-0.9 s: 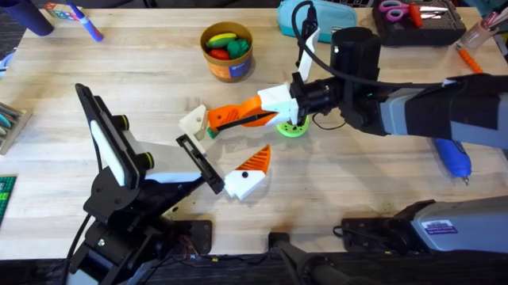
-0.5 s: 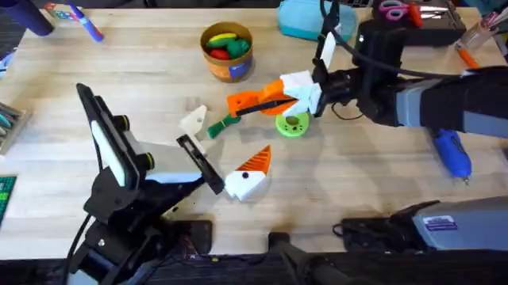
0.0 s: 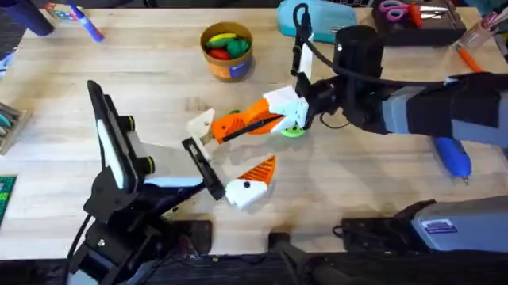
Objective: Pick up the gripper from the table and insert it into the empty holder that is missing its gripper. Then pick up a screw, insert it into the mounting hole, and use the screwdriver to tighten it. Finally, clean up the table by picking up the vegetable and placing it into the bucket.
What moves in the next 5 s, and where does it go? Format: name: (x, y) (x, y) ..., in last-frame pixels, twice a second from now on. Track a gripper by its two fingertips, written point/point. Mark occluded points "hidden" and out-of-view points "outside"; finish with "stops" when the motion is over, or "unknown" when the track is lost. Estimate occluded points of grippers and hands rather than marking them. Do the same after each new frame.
orange ribbed gripper finger: (233, 123) (234, 122) (232, 122) (230, 122) (226, 121) (221, 121) (225, 123) (228, 123) (228, 124) (235, 127) (237, 129)
left gripper: (213, 109)/(275, 155) (216, 111)/(277, 159) (215, 110)/(276, 159) (214, 110)/(275, 158) (213, 110)/(275, 156) (210, 108)/(272, 151) (214, 111)/(275, 157) (217, 113)/(276, 161) (217, 113)/(277, 162) (258, 118)/(280, 172) (269, 120)/(281, 175)
right gripper: (220, 138)/(223, 142) (219, 135)/(222, 139) (217, 135)/(220, 139) (214, 135)/(217, 139) (209, 134)/(213, 138) (203, 135)/(206, 139) (205, 138)/(208, 142) (206, 139)/(210, 144) (206, 139)/(210, 144) (211, 143)/(214, 147) (215, 138)/(214, 149)

